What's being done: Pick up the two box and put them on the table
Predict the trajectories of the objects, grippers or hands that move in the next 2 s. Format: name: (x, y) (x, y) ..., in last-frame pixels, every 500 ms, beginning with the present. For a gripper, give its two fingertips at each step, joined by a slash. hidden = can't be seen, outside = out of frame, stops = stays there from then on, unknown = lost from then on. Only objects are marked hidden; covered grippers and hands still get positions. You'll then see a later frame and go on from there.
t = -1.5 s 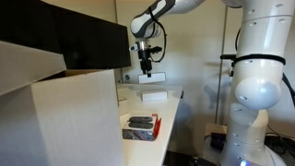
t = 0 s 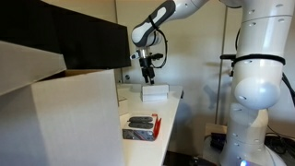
gripper: (148, 83)/(152, 84) (146, 82)/(151, 83) (145, 77)/(150, 79) (148, 76)/(154, 76) (149, 69)/(155, 69)

